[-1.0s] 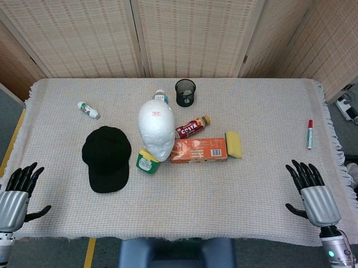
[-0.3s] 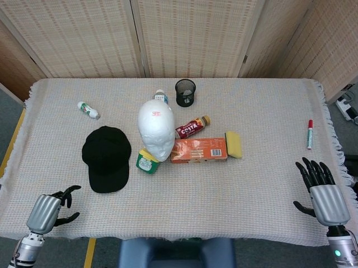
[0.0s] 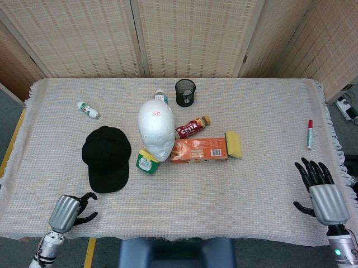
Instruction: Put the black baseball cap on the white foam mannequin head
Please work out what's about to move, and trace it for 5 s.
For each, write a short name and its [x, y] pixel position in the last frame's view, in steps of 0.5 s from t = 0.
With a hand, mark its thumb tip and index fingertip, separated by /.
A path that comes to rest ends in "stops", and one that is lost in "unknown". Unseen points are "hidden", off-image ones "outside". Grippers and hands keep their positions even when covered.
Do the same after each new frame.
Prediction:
black baseball cap: [107, 159] [107, 159] [107, 159] [107, 159] [107, 158] [103, 151] [94, 142] [84, 132] [88, 111] [131, 101] [156, 126]
left robot hand: [97, 213]/[97, 199] [107, 205]/[107, 193] [112, 198]/[114, 187] [114, 194]/[111, 183] [109, 190]/[108, 178] [101, 183]/[99, 172] [92, 173]/[88, 164] [84, 164]/[79, 155] [87, 151]/[82, 143] [125, 142]/[123, 135] [144, 162]/[145, 156]
right robot hand: [294, 203]/[295, 163] [290, 208]/[289, 167] [294, 205]/[296, 165] [294, 207]/[295, 166] [293, 210]/[292, 169] [289, 215]/[286, 173] [287, 218]/[282, 176] [286, 219]/[281, 178] [286, 218]/[282, 176] [292, 215]/[291, 172] [296, 214]/[295, 170]

